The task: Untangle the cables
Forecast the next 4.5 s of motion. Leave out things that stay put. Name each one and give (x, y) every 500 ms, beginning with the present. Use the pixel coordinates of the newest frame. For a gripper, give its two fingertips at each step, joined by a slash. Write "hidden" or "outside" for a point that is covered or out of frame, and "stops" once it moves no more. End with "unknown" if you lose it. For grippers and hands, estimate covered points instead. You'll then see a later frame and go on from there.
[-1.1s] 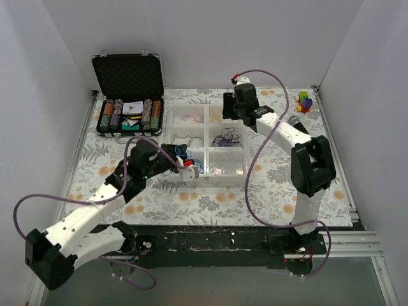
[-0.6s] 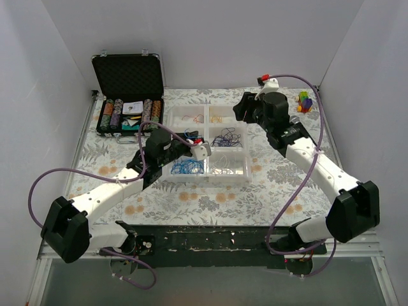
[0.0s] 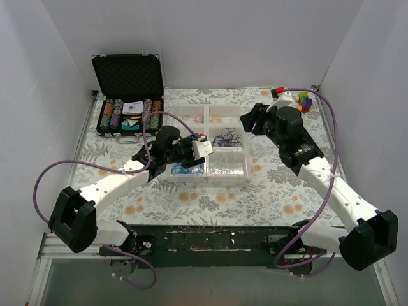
robot's left gripper: (200, 146)/(203, 158) (194, 155)/(196, 164) (191, 157)/(193, 171) (194, 162)/(196, 176) (194, 164)/(195, 178) (169, 146)/(181, 168) (161, 135)/(178, 157) (154, 129)/(173, 151) (149, 126)/(171, 144) (150, 117)/(174, 131)
robot's right gripper: (242, 117)/(253, 117) (230, 124)/(240, 123) (213, 147)/(221, 144) (199, 160)/(203, 152) (191, 154)/(191, 154) (199, 149)/(199, 149) (177, 155)/(177, 155) (185, 148)/(185, 148) (185, 167)/(189, 164) (181, 153)/(195, 142)

